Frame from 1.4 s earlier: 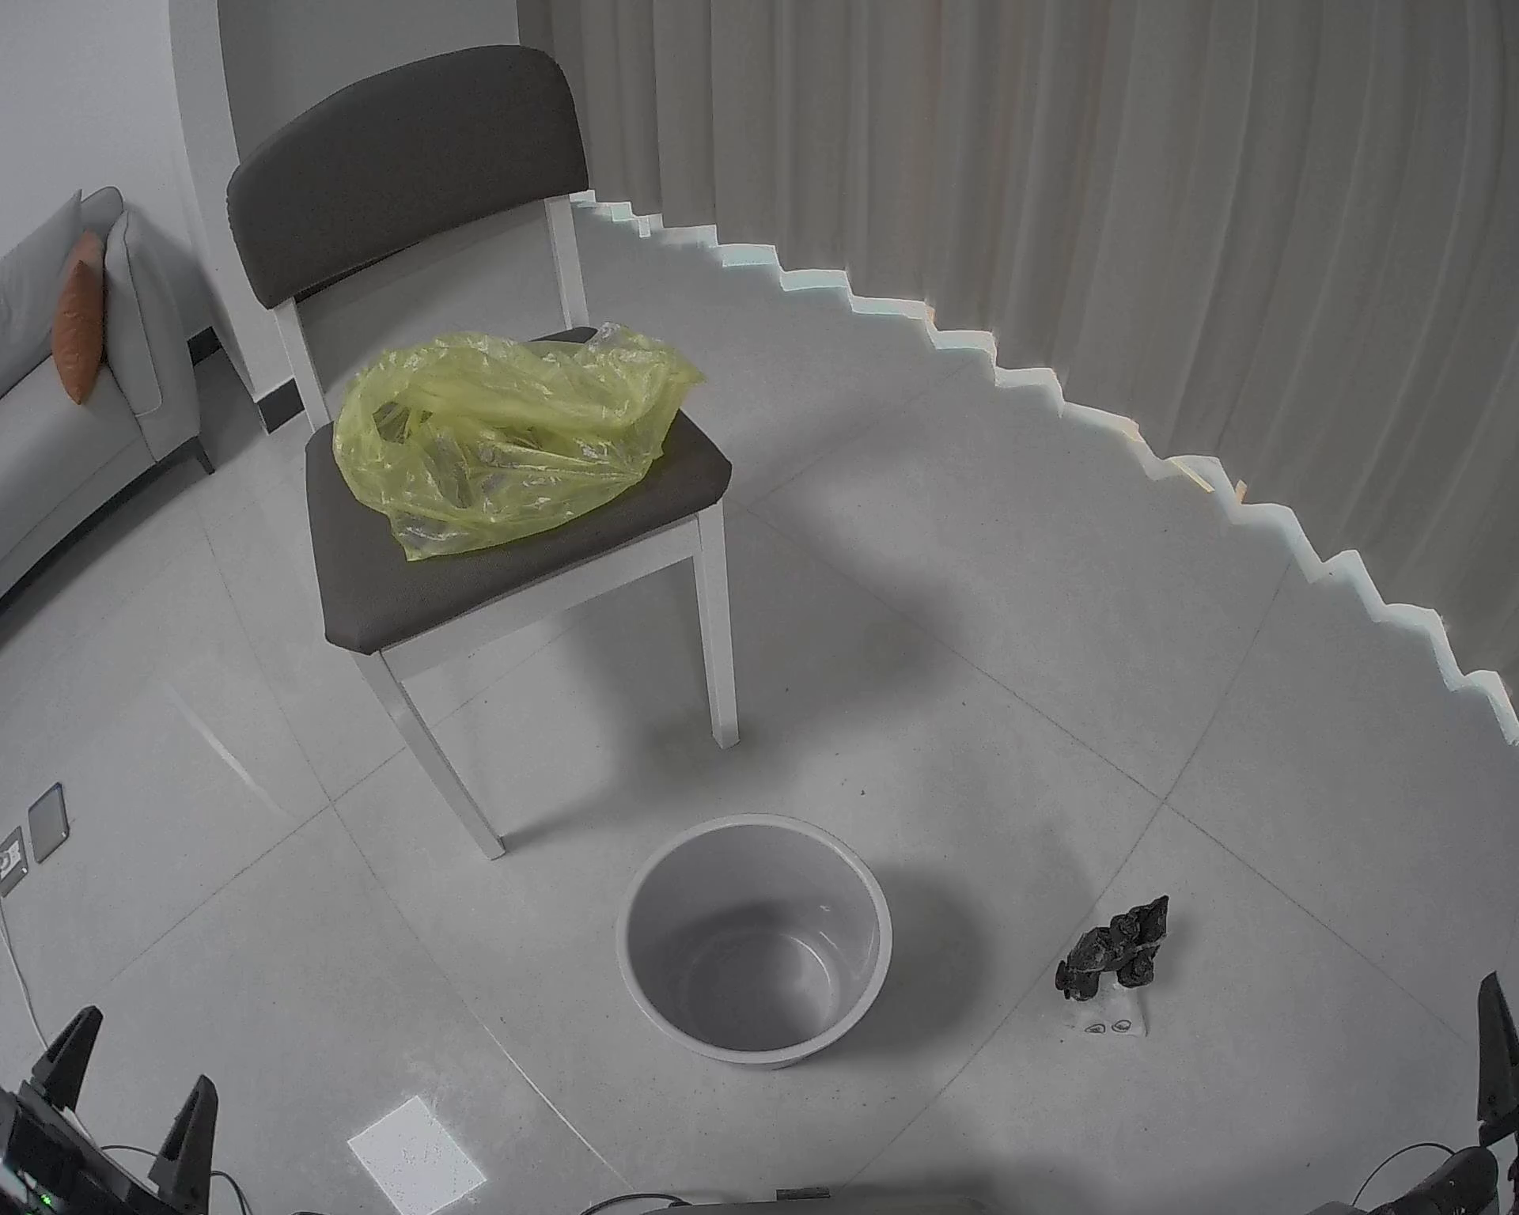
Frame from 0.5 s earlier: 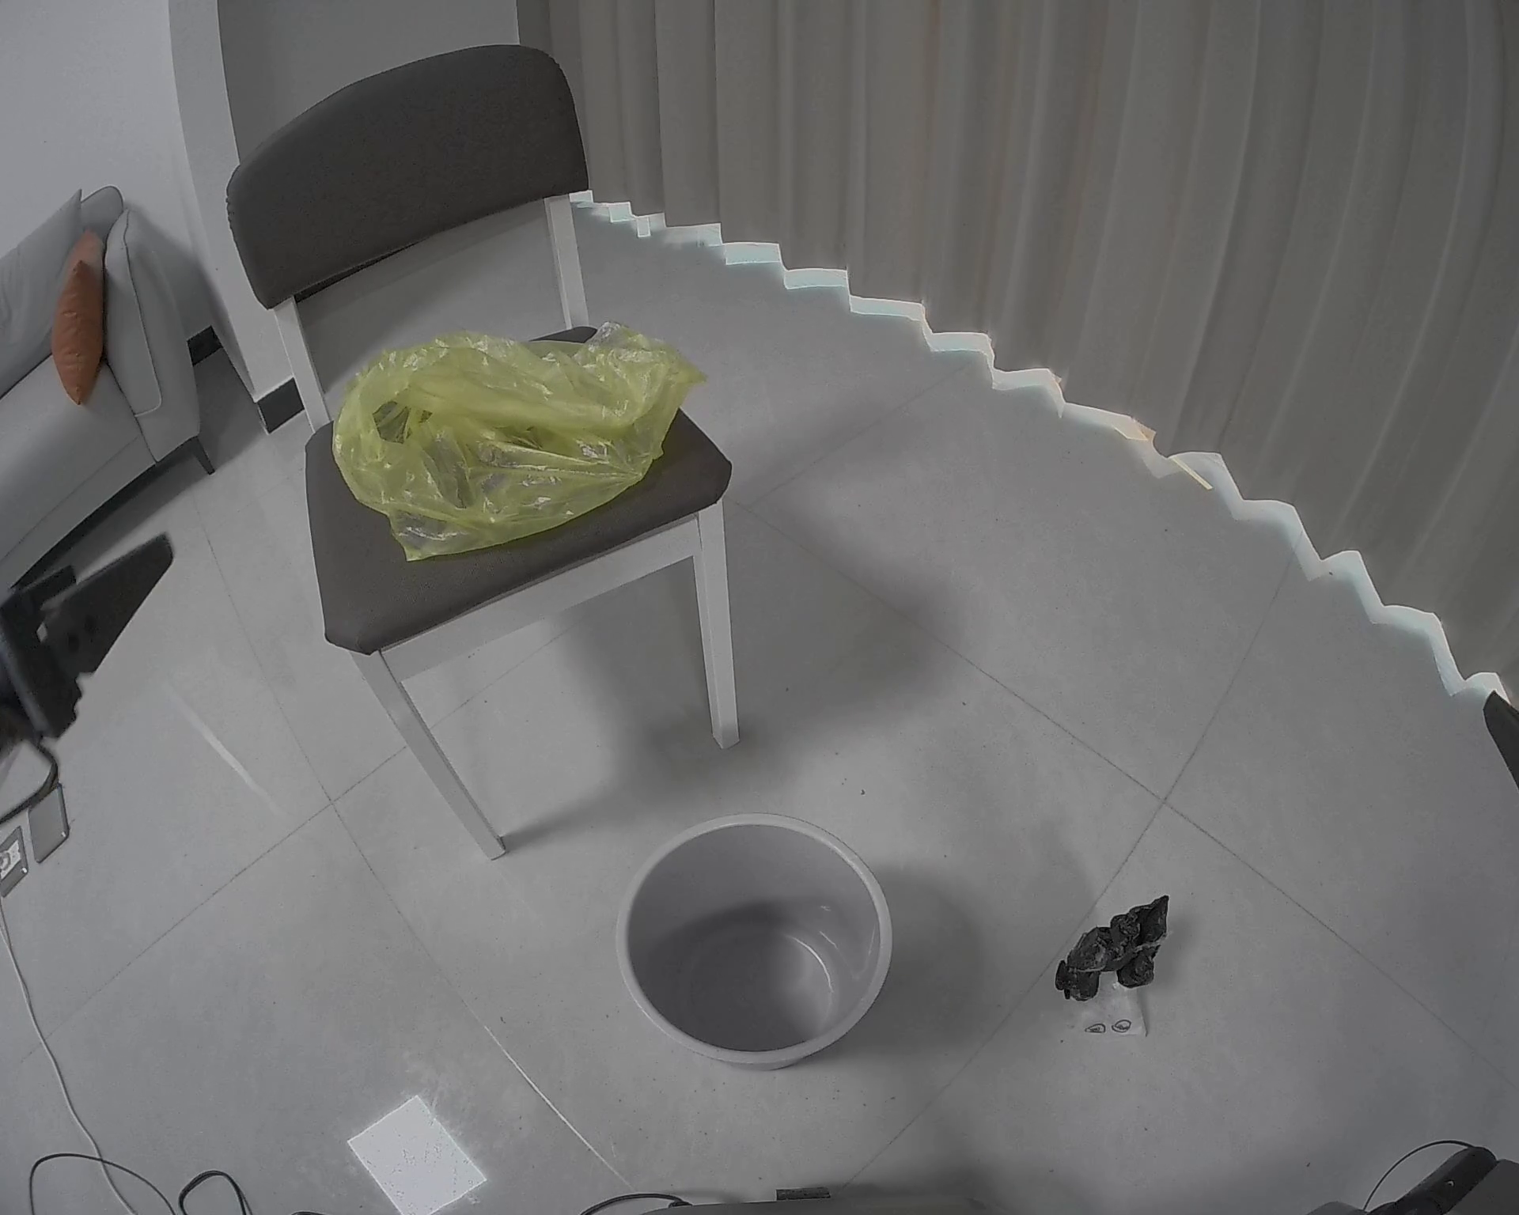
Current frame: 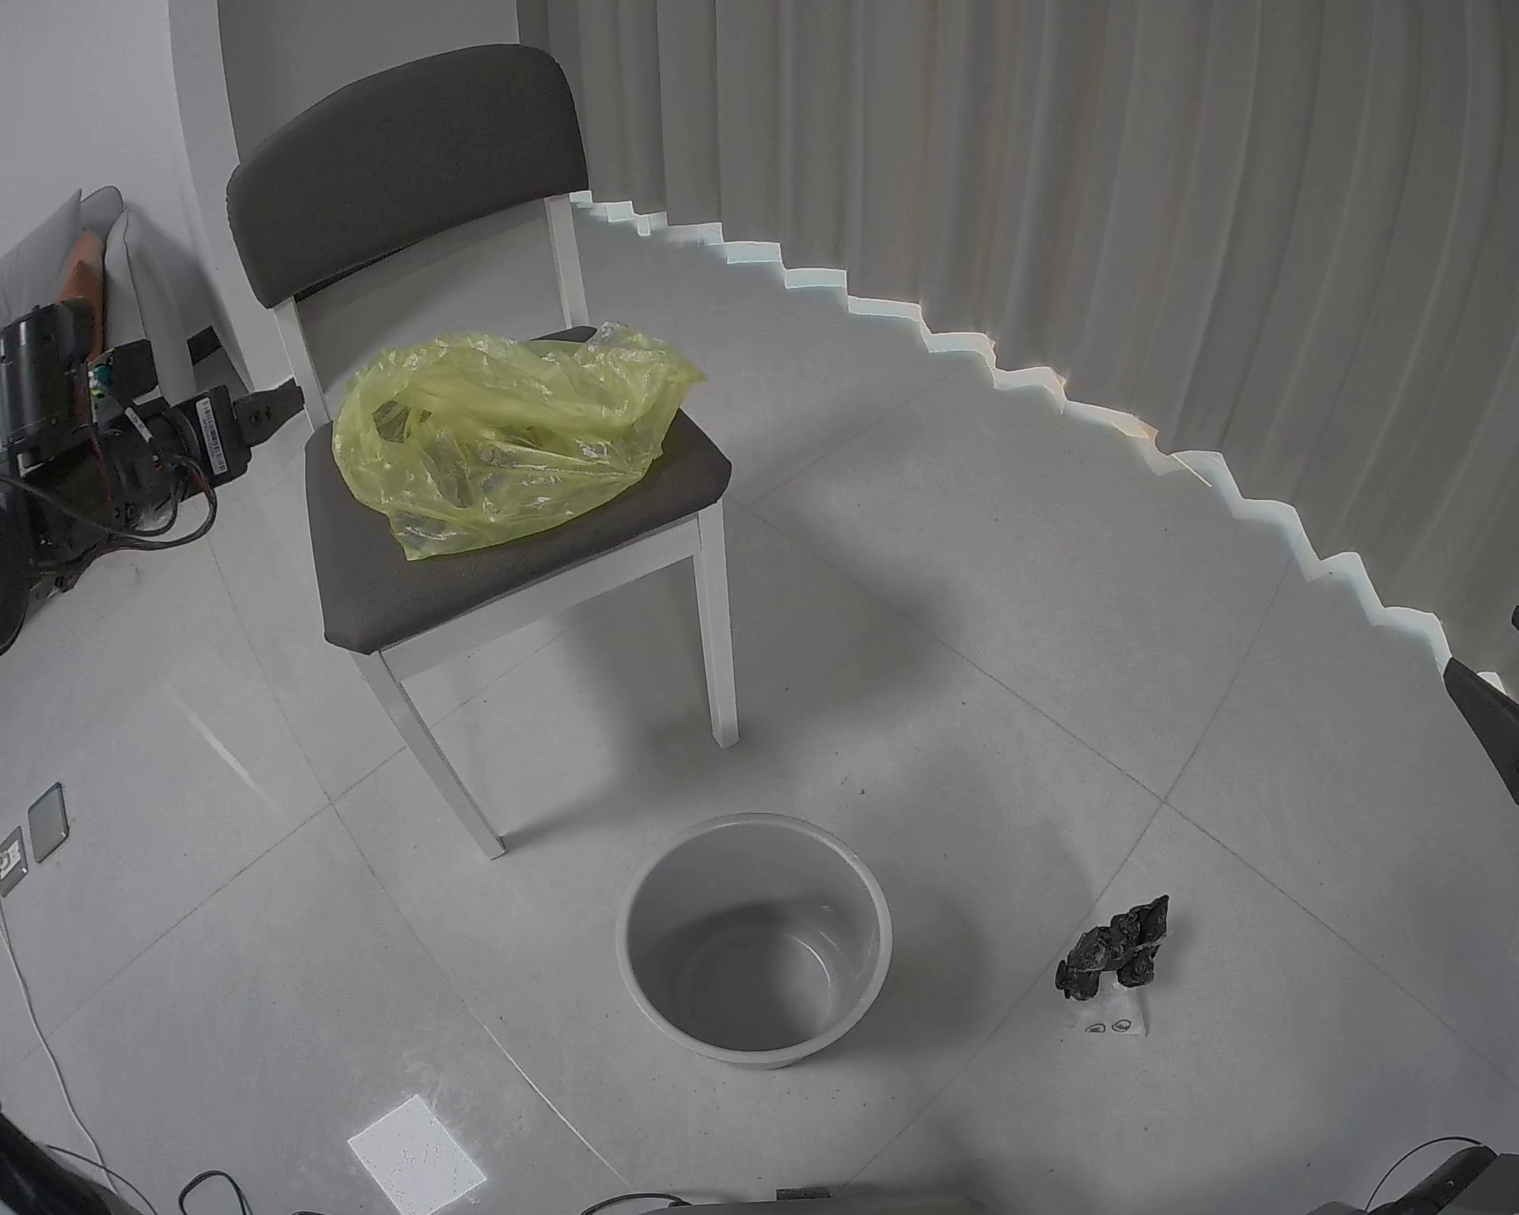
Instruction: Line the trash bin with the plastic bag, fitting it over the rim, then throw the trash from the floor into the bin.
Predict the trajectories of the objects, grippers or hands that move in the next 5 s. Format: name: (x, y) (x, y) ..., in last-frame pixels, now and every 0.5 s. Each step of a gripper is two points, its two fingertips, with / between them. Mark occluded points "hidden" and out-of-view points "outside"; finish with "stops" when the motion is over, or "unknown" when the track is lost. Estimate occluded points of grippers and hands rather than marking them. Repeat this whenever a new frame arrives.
yellow plastic bag: (506, 437) (507, 437) (509, 437) (515, 430) (526, 414) (537, 398) (621, 406) (822, 482) (958, 578) (923, 589) (872, 552)
robot's left gripper: (202, 445)/(300, 408) (240, 456)/(336, 424) (282, 448)/(374, 419) (319, 438)/(408, 411) (385, 445)/(391, 443) (400, 374)/(405, 373) (493, 285)/(499, 284) (690, 255)/(698, 256) (825, 261)/(835, 262) (838, 257)/(847, 259) (849, 205)/(859, 206)
robot's right gripper: (1453, 664)/(1515, 618) (1436, 667)/(1500, 622) (1435, 672)/(1500, 626) (1432, 683)/(1497, 634) (1430, 689)/(1495, 639) (1429, 690)/(1493, 639) (1407, 709)/(1469, 663) (1366, 711)/(1430, 683) (1324, 721)/(1386, 704) (1346, 820)/(1401, 777) (1287, 906)/(1337, 820)

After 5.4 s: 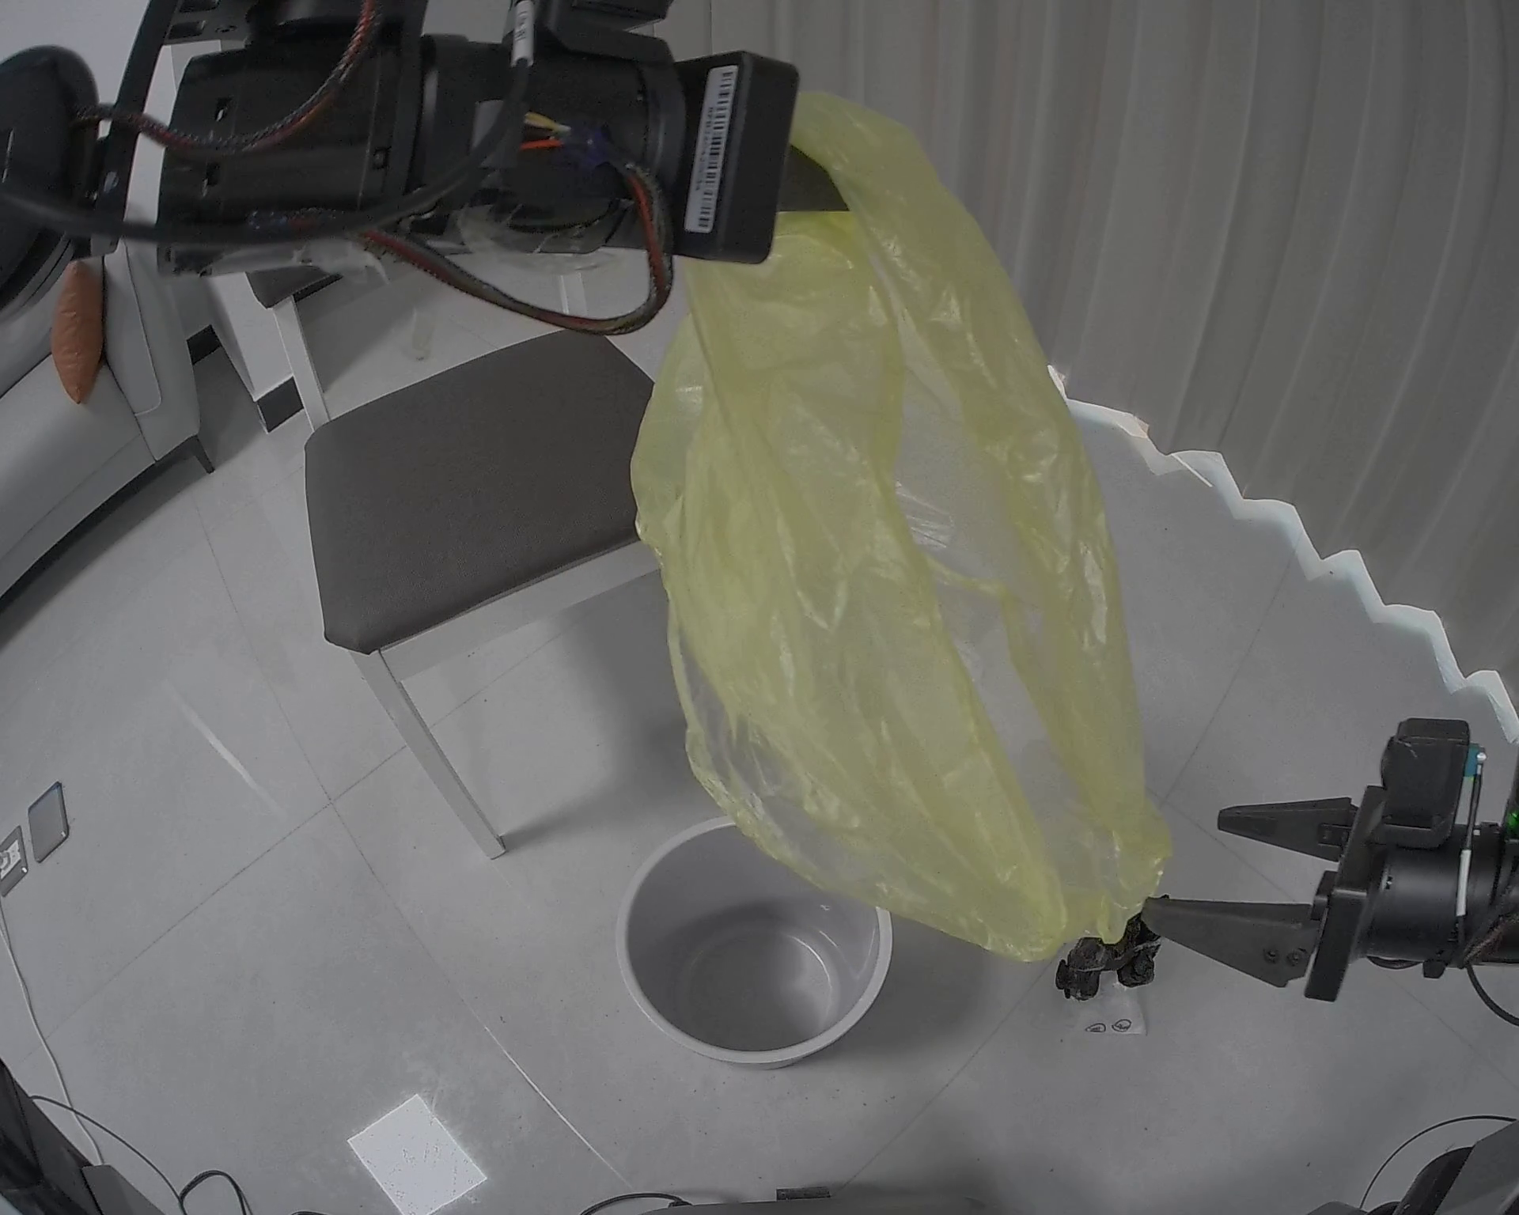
yellow plastic bag: (895, 551) (904, 562) (902, 562) (870, 603) (829, 762) (806, 867) (786, 908) (767, 937) (758, 939) (760, 946) (769, 952)
robot's left gripper: (862, 203)/(871, 205) (876, 202)/(886, 204) (877, 211)/(887, 212) (727, 330)/(736, 330) (675, 629)/(682, 630) (672, 773)/(678, 774) (677, 851)/(682, 851) (637, 891)/(642, 891) (593, 922)/(598, 922) (628, 930)/(632, 930) (617, 946)/(622, 947)
robot's right gripper: (1154, 905)/(1224, 823) (1097, 893)/(1179, 826) (1109, 862)/(1113, 859) (1093, 826)/(1097, 824) (1032, 839)/(1037, 836) (967, 894)/(971, 892) (939, 921)/(943, 918) (905, 937)/(909, 935) (899, 913)/(903, 911) (912, 929)/(916, 927) (915, 928)/(919, 926)

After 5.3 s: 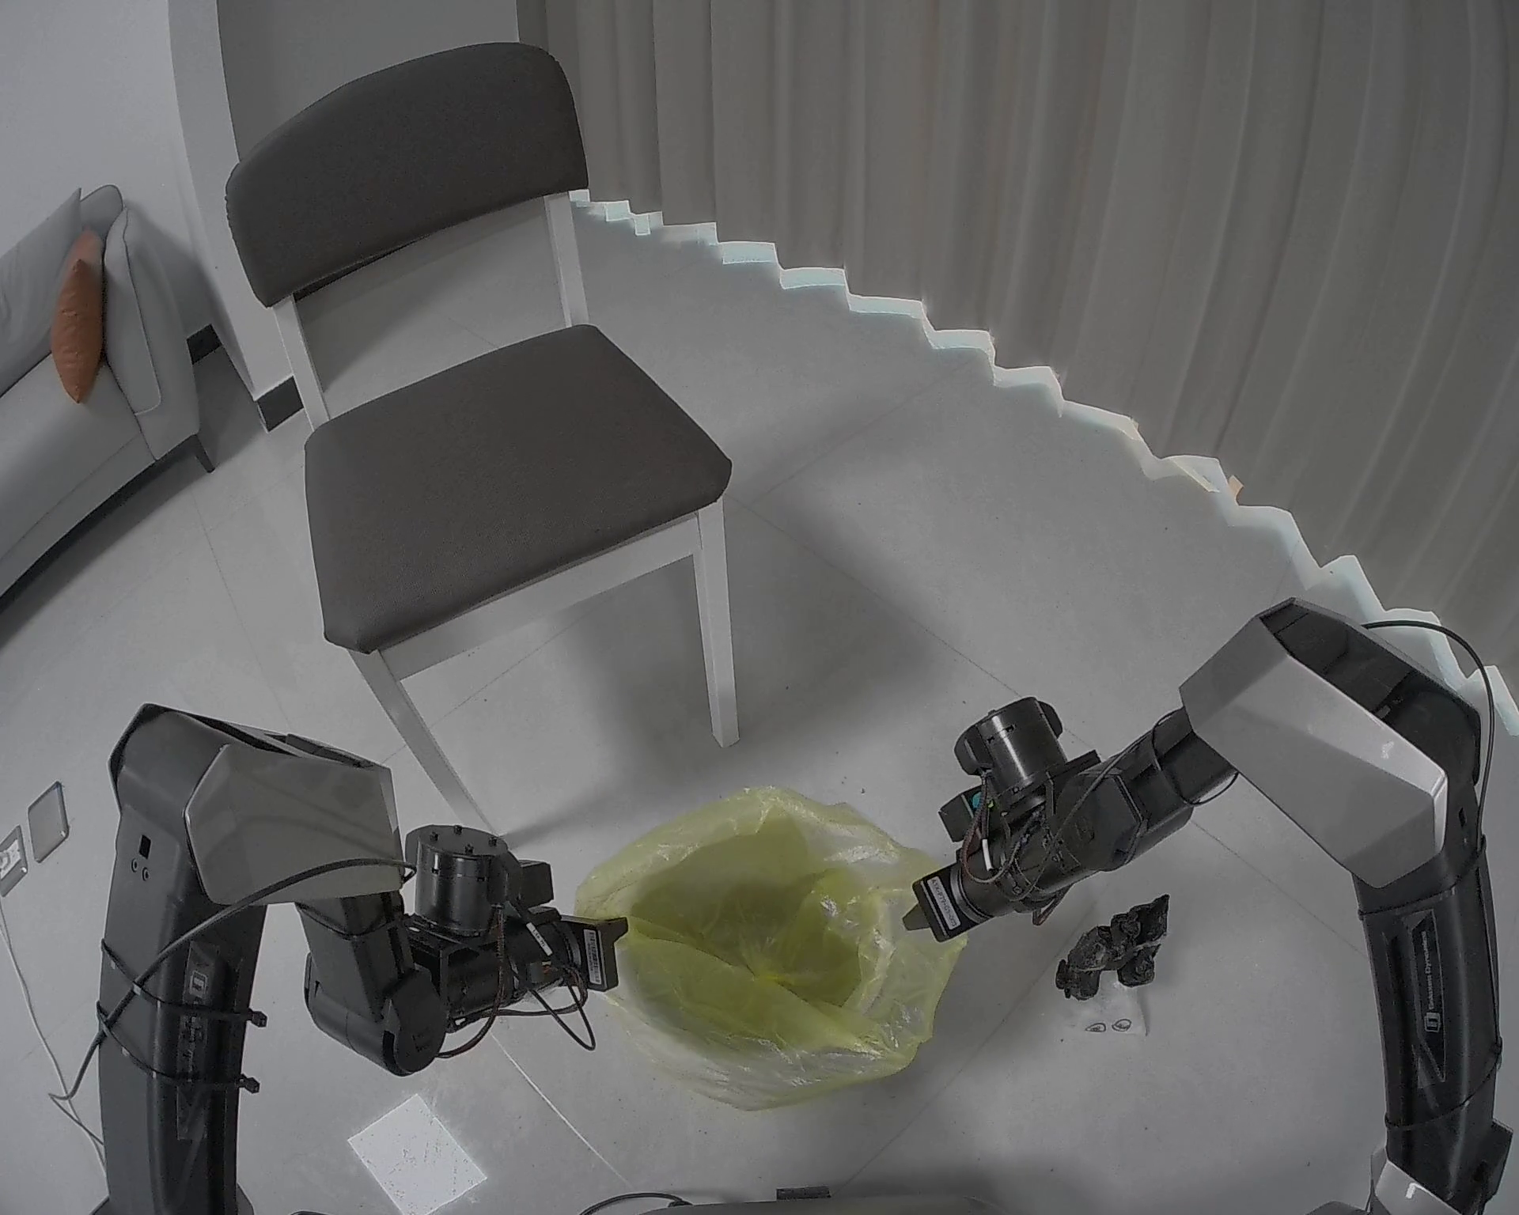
robot's left gripper: (623, 928)/(627, 929) (589, 918)/(661, 929) (571, 915)/(660, 929) (557, 886)/(646, 898) (548, 878)/(638, 889) (547, 878)/(636, 888) (549, 859)/(635, 864) (538, 843)/(622, 843) (592, 867)/(683, 882) (546, 833)/(635, 839) (548, 835)/(635, 839)
robot's right gripper: (911, 922)/(948, 905) (875, 880)/(965, 836) (841, 862)/(920, 819) (874, 810)/(878, 808) (863, 789)/(867, 786) (857, 828)/(891, 811) (872, 829)/(959, 785) (898, 831)/(985, 786) (921, 831)/(1009, 786) (946, 818)/(1034, 776) (959, 827)/(1045, 787)

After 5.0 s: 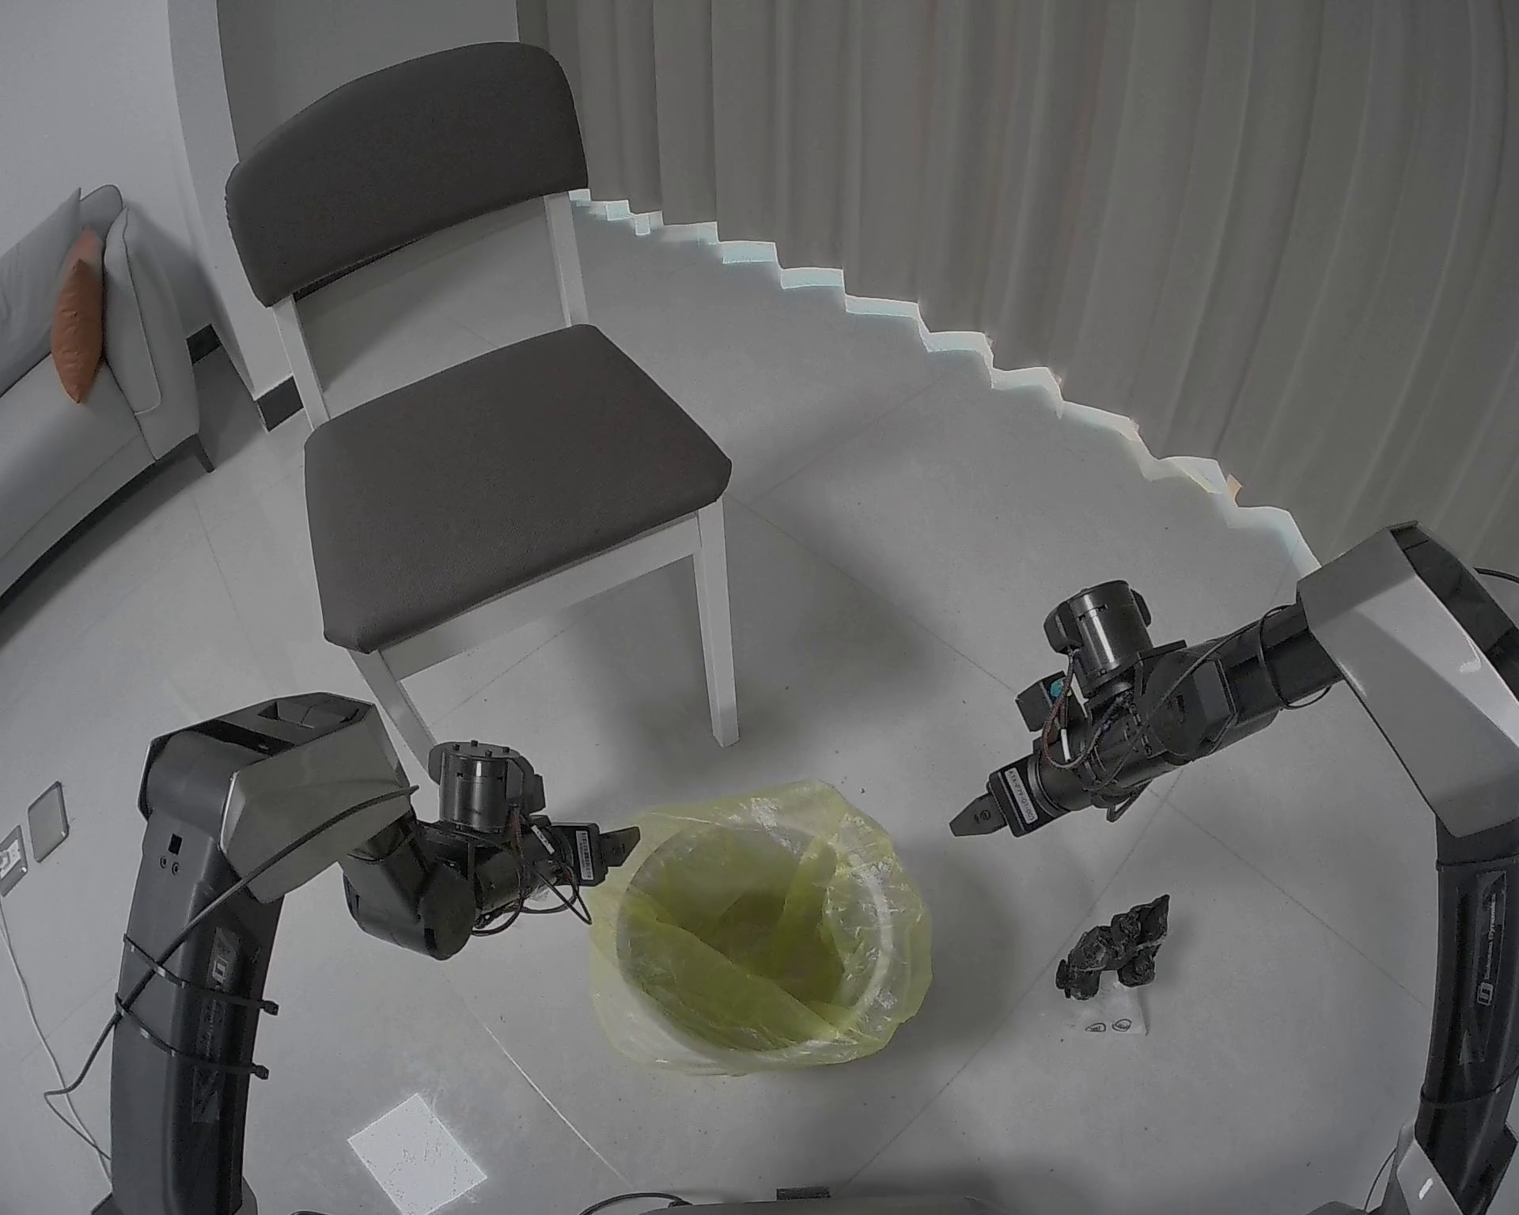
yellow plastic bag: (759, 930) (759, 930) (753, 925) (740, 920) (736, 918) (736, 898) stops
crumpled black wrapper with white label: (1111, 963) (1111, 963) (1106, 959) (1096, 954) (1091, 953) (1090, 938) (1089, 935) (1089, 935) (1092, 935) (1088, 875) (994, 788)
robot's left gripper: (548, 835)/(635, 839) (531, 831)/(621, 836) (531, 788)/(625, 799) (531, 793)/(625, 804) (537, 794)/(633, 809) (544, 805)/(639, 823) (547, 818)/(641, 836) (548, 821)/(641, 839) (549, 821)/(643, 839) (547, 819)/(642, 837) (523, 800)/(620, 815)
robot's right gripper: (959, 827)/(1045, 787) (1029, 841)/(1108, 806) (1064, 850)/(1140, 822) (1079, 848)/(1153, 823) (1072, 823)/(1145, 801) (1069, 840)/(1140, 819) (1091, 919)/(1162, 896) (1083, 929)/(1153, 907) (1082, 920)/(1142, 900) (1111, 872)/(1115, 871) (1051, 733)/(1055, 731)

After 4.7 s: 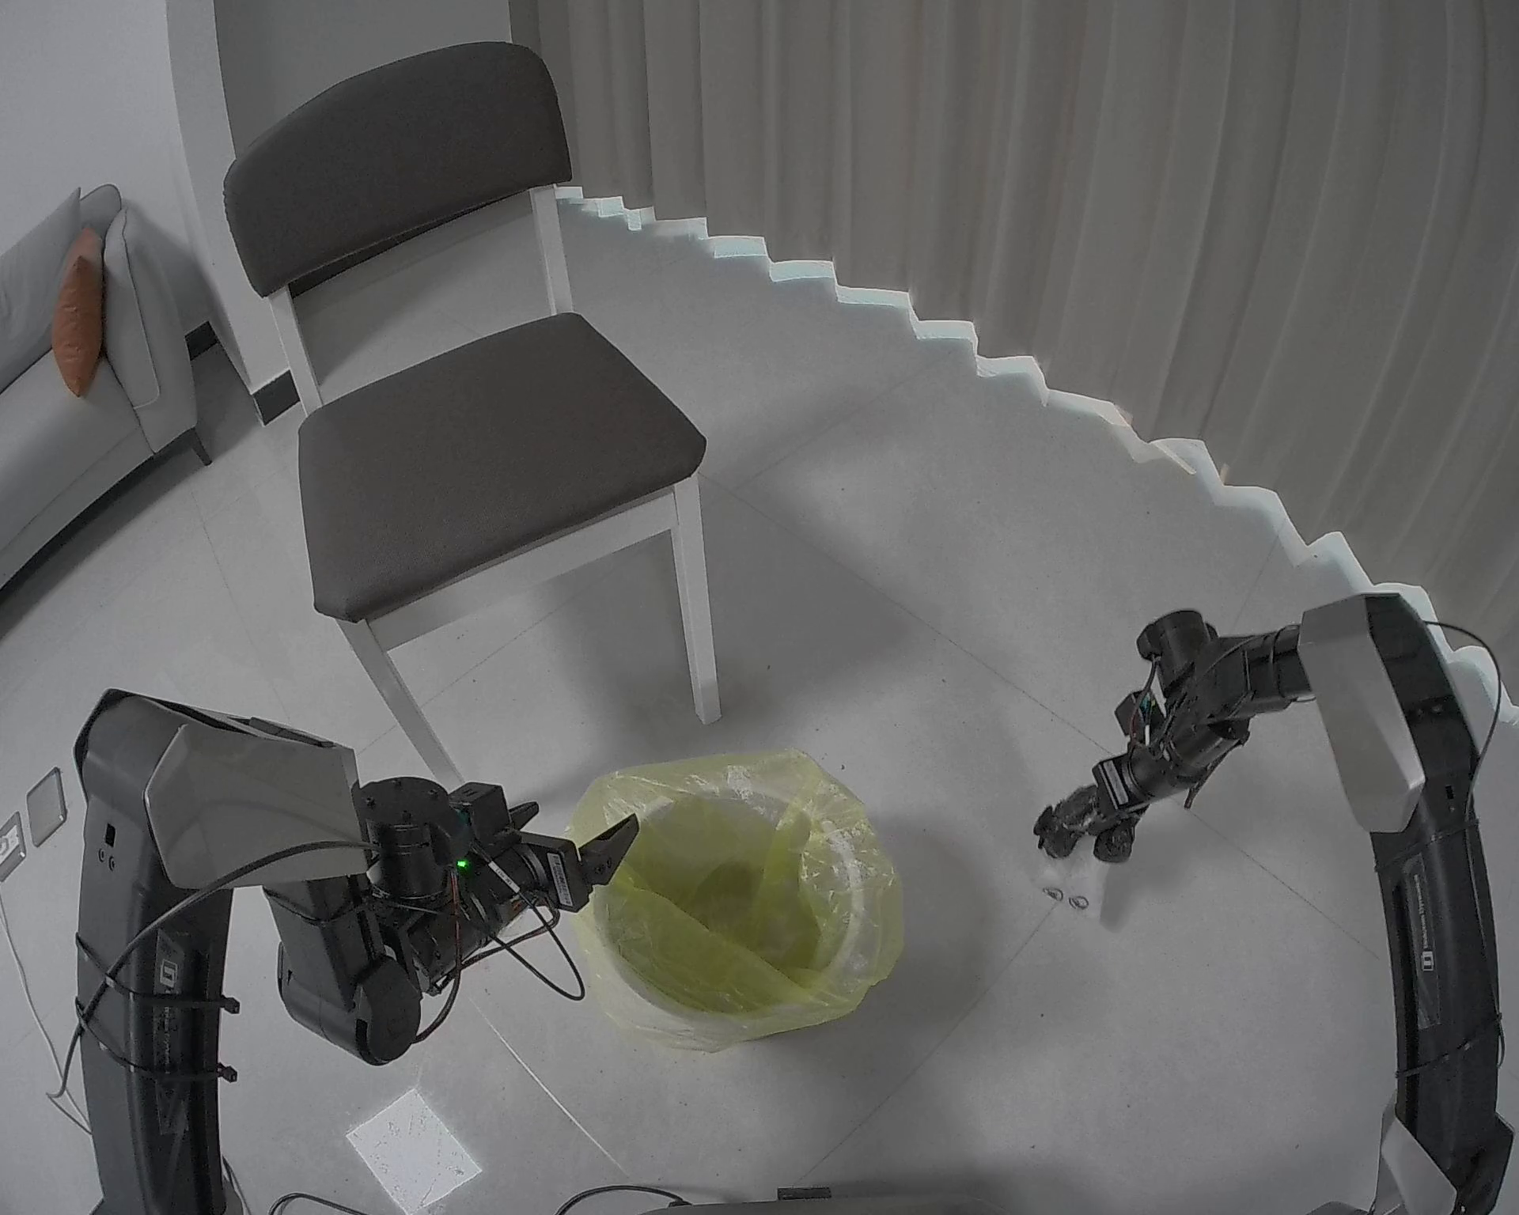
crumpled black wrapper with white label: (1085, 835) (933, 757) (902, 785) (899, 780) (855, 791) (776, 843) (744, 894) stops
robot's left gripper: (541, 812)/(636, 828) (508, 796)/(608, 810) (489, 789)/(592, 801) (487, 784)/(590, 795) (489, 788)/(592, 799) (484, 790)/(588, 801) (480, 790)/(584, 799) (479, 792)/(583, 799) (481, 800)/(584, 806) stops
robot's right gripper: (1106, 809)/(1110, 808) (967, 719)/(971, 716) (924, 758)/(928, 754) (905, 791)/(909, 788) (879, 738)/(884, 733) (786, 816)/(791, 811) (758, 874)/(762, 870) (715, 883)/(796, 804) (776, 850)/(859, 777) (860, 885)/(935, 817) (879, 902)/(949, 836)

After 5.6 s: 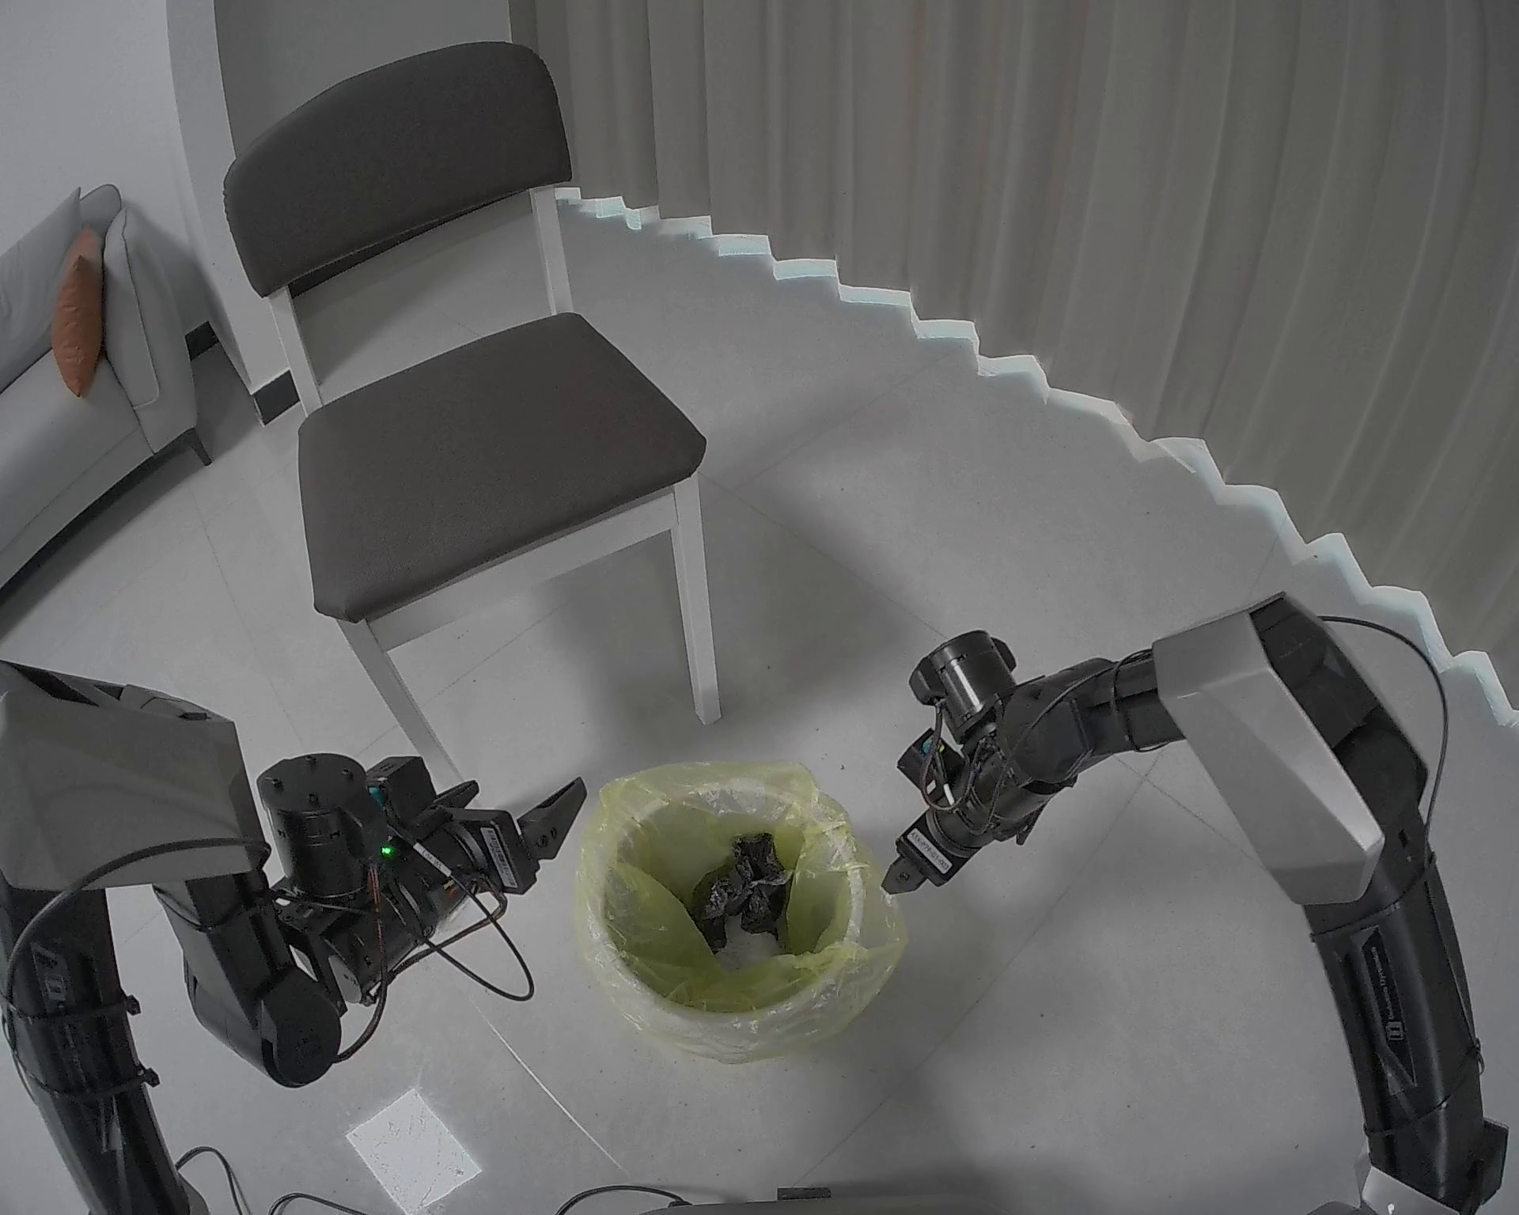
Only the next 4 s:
robot's left gripper: (481, 791)/(583, 794) (499, 772)/(596, 768) (534, 727)/(627, 725) (549, 767)/(638, 774) (546, 779)/(633, 796) (520, 737)/(611, 744) (463, 700)/(571, 709) (314, 628)/(432, 635) (97, 712)/(177, 750)
robot's right gripper: (892, 883)/(962, 817) (951, 813)/(1032, 736) (1023, 803)/(1111, 718) (1036, 801)/(1124, 716) (1029, 810)/(1115, 727) (1034, 798)/(1121, 721) (1092, 765)/(1189, 702) (1332, 754)/(1419, 696) (1445, 942)/(1515, 878)

